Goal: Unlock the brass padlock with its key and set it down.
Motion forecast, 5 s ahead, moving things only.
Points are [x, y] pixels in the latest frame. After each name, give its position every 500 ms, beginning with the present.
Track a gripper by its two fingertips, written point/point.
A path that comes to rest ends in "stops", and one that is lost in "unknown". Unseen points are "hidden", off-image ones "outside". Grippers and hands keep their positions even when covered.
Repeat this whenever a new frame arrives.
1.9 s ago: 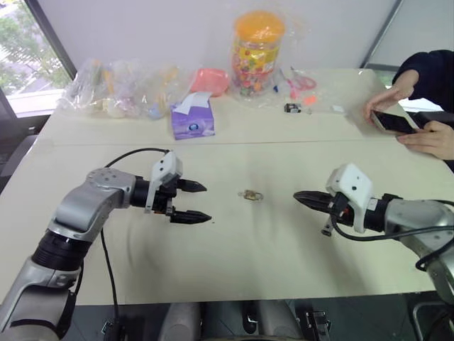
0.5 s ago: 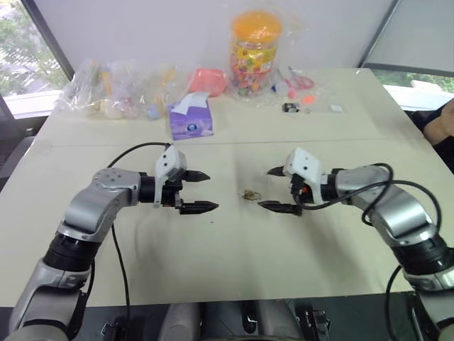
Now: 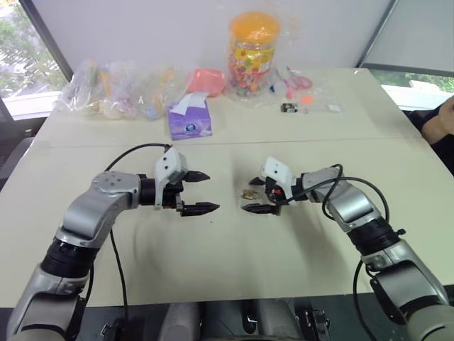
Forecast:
brass padlock: [252, 195] [250, 196] [247, 166] [246, 158] [246, 160] [246, 165] [246, 167] [245, 165] [247, 162] [248, 164] [248, 168]
small metal key: [241, 194] [239, 195] [234, 166] [233, 157] [233, 160] [232, 165] [232, 167] [232, 165] [234, 162] [235, 164] [234, 168]
left gripper: [211, 178]/[220, 206] [209, 175]/[220, 200] [225, 155]/[235, 174] [233, 156]/[238, 163] [233, 159]/[236, 163] [233, 159]/[236, 163] [233, 160]/[235, 164] [231, 159]/[235, 167] [235, 160]/[238, 164] [236, 163]/[238, 166] [236, 165]/[237, 169]
right gripper: [248, 183]/[240, 207] [244, 191]/[241, 201] [241, 159]/[240, 172] [239, 149]/[239, 163] [240, 152]/[240, 167] [239, 157]/[239, 171] [239, 159]/[240, 173] [238, 157]/[239, 171] [240, 153]/[241, 168] [241, 156]/[241, 170] [241, 160]/[241, 174]

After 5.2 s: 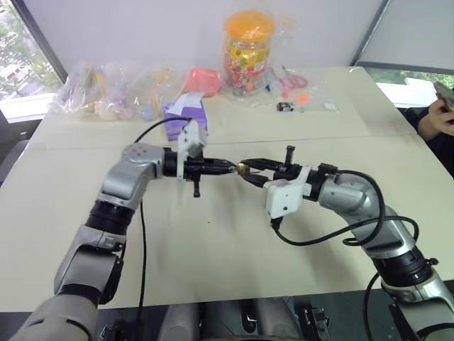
brass padlock: [248, 169] [246, 172] [246, 172] [244, 171] [238, 172] [239, 173] [241, 174] [241, 178] stops
left gripper: [236, 166]/[237, 170] [231, 162]/[236, 173] [240, 166]/[246, 178] [242, 168]/[246, 173] [235, 170]/[238, 174] [237, 171]/[240, 175] [238, 172]/[242, 176] [238, 175]/[241, 180] stops
right gripper: [240, 161]/[241, 175] [238, 164]/[240, 178] [239, 164]/[240, 178] [244, 160]/[243, 181] [254, 154]/[249, 185] [254, 163]/[254, 166] [249, 171]/[248, 175] [261, 171]/[260, 174] [256, 170]/[255, 173] [247, 176]/[246, 180] [249, 181]/[249, 185]

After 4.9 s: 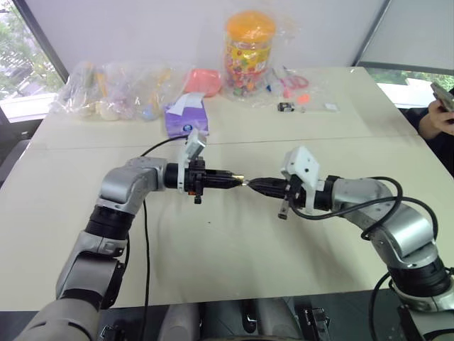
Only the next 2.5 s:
brass padlock: [242, 180] [244, 182] [243, 183] [246, 185] [248, 185] [251, 186]
left gripper: [240, 178]/[243, 183] [241, 179]/[245, 184] [240, 179]/[243, 185] [242, 180]/[246, 186] [246, 180]/[250, 186] [249, 180]/[253, 185]
right gripper: [248, 181]/[248, 185] [254, 182]/[253, 185] [255, 187]/[255, 190] [265, 191]/[264, 194] [273, 198]/[272, 201] [281, 205]/[280, 207]

